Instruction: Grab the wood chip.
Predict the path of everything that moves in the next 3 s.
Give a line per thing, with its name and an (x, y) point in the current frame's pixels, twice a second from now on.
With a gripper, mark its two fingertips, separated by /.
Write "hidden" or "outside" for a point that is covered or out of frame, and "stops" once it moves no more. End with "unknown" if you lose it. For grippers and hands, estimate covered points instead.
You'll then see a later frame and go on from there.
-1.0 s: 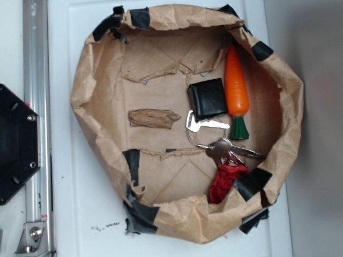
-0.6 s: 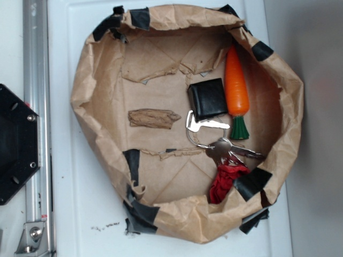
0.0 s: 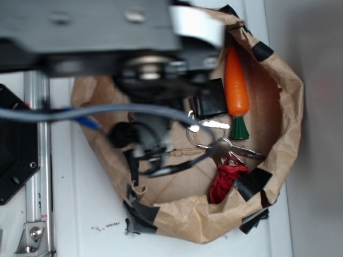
black robot gripper: (152, 130)/(149, 60) (161, 131)/(160, 71) (164, 132)/(164, 84) (148, 134)/(149, 91) (147, 138)/(148, 97) (147, 131)/(148, 106) (145, 126)/(146, 108)

